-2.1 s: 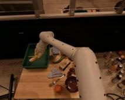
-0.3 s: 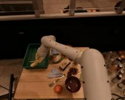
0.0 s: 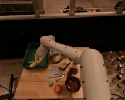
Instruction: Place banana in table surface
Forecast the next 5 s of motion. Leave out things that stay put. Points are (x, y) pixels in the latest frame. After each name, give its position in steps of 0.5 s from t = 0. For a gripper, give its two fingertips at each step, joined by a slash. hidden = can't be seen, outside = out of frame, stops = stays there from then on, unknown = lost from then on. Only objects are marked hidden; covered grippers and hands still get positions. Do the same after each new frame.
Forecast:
yellow banana: (35, 63) (34, 64) (33, 66) (32, 68) (31, 70) (31, 71) (32, 71) (33, 71) (34, 70) (34, 70) (35, 70)
robot's right gripper: (37, 62)/(36, 61) (36, 62)/(36, 61) (35, 64)/(35, 63) (33, 68)/(32, 67) (32, 68)/(32, 68) (33, 69)/(32, 68) (33, 69)/(32, 69) (35, 69)/(33, 68) (36, 68)/(34, 68) stops

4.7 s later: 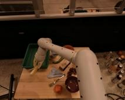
yellow banana: (35, 70) (35, 70) (34, 73) (34, 76) (33, 78) (33, 79) (33, 80) (35, 81) stops
robot's right gripper: (36, 68)/(35, 67) (37, 68)/(35, 67) (36, 70)/(35, 70) (35, 74)/(35, 74) (35, 76)/(34, 75) (38, 78)/(29, 76) (39, 79)/(26, 76) (39, 80)/(26, 76) (39, 79)/(25, 75) (40, 77)/(26, 74) (40, 77)/(26, 74)

